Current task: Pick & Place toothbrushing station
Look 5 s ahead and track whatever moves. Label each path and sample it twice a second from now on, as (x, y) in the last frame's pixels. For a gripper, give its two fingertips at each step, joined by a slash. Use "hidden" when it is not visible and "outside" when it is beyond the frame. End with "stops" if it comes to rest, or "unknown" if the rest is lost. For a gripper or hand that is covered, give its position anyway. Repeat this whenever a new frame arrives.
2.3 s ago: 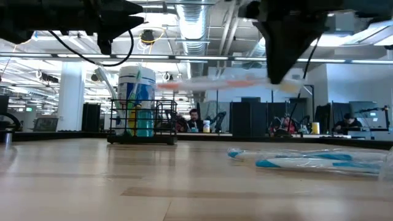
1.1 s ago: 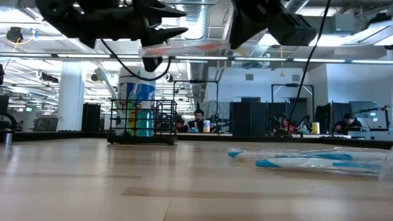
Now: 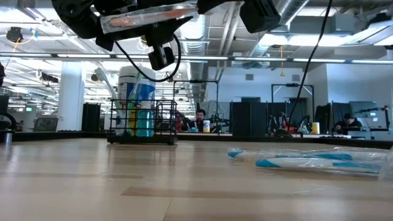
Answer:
wrapped orange and white toothbrush: (157, 15) (147, 11) (146, 11) (145, 10) (144, 10) (143, 10) (141, 10) (140, 19) (137, 26) (131, 31) (123, 40)
robot's left gripper: (191, 17)/(188, 2) (188, 15)/outside (186, 14)/outside (185, 8)/(185, 6) (187, 4)/(186, 3) outside outside (153, 8)/(153, 7) (146, 15)/(146, 14) (138, 17)/(138, 17) (128, 25)/(128, 25)
robot's right gripper: (200, 11)/(200, 11) (192, 6)/(192, 6) (192, 6)/(192, 6) (192, 7)/(191, 4) (195, 1)/outside (197, 5)/outside (202, 31)/(201, 26) (209, 48)/(209, 44) (222, 51)/(223, 48) stops

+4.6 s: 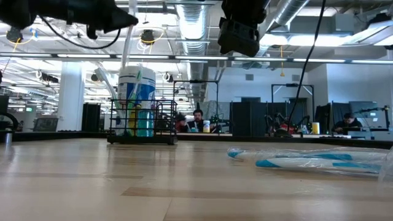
wrapped orange and white toothbrush: (130, 32) (122, 42) (125, 52) (128, 61) (129, 65) (129, 65) (129, 66) (128, 66) (125, 70) (122, 93) (122, 99)
robot's left gripper: (136, 20)/(137, 20) (127, 27)/(128, 27) (129, 34)/(130, 34) (136, 44)/(136, 44) (136, 47)/(138, 46) (136, 47)/(138, 46) (136, 47)/(138, 46) (135, 47)/(138, 46) (135, 48)/(138, 46) (134, 48)/(136, 46) (128, 38)/(131, 35)

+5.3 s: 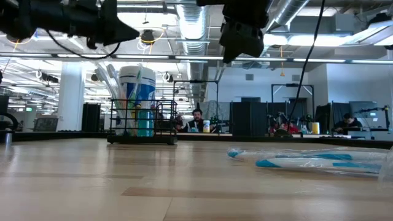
robot's left gripper: (136, 35)/(139, 33) (142, 20)/(144, 17) (155, 19)/(156, 15) (205, 32)/(204, 28) (244, 47)/(242, 43) (276, 70)/(275, 67) (297, 71)/(296, 68) (336, 118)/(338, 118) (375, 140)/(378, 144) (370, 136)/(374, 140) (365, 149)/(369, 153)
robot's right gripper: (226, 62)/(226, 59) (241, 83)/(241, 80) (269, 66)/(269, 66) (285, 77)/(286, 77) (282, 84)/(283, 83) (273, 55)/(275, 55) (278, 49)/(279, 51) (279, 52)/(279, 54) stops

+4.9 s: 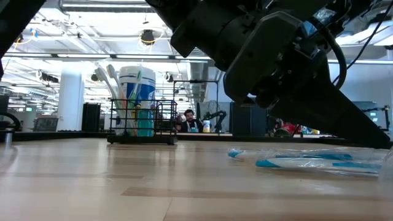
wrapped blue and white toothbrush: (314, 156) (317, 155) (317, 156) (320, 142) (324, 129) (320, 101) (282, 58) (230, 38) (198, 33) (173, 32) (153, 36)
robot's left gripper: (369, 138)/(373, 141) (367, 147)/(371, 151) (364, 149)/(366, 151) (358, 146)/(358, 146) (363, 81)/(363, 81) (350, 55)/(350, 55) (276, 13)/(276, 12) outside (197, 0)/(197, 0) (172, 3)/(172, 3) (151, 8)/(151, 8)

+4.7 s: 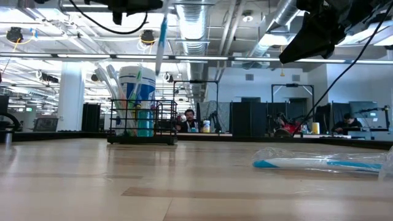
wrapped blue and white toothbrush: (163, 32) (147, 38) (138, 50) (135, 60) (131, 71) (129, 76) (126, 79) (125, 83) (123, 91) (124, 91) (129, 90)
robot's left gripper: (162, 4)/(162, 4) (145, 12)/(145, 12) (136, 24)/(136, 24) (134, 35)/(134, 35) (129, 45)/(129, 45) (124, 53)/(124, 53) (122, 56)/(122, 56) (122, 61)/(122, 61) (118, 71)/(118, 71) (118, 70)/(119, 69) (116, 64)/(119, 61)

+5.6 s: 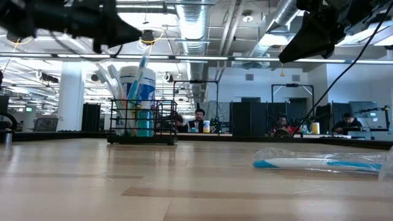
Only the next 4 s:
wrapped blue and white toothbrush: (134, 88) (134, 88) (132, 94) (129, 100) stops
robot's left gripper: (140, 36)/(142, 33) (170, 46)/(173, 46) (157, 61)/(159, 63) (150, 67)/(153, 69) (147, 65)/(150, 67) (152, 41)/(154, 40) (165, 26)/(166, 23) (172, 19)/(172, 15) (174, 11)/(174, 6)
robot's right gripper: (280, 58)/(280, 60) (280, 57)/(280, 59) (280, 58)/(281, 60) (281, 58)/(281, 60) (281, 58)/(281, 60) (282, 59)/(283, 61) (321, 75)/(321, 79) outside outside

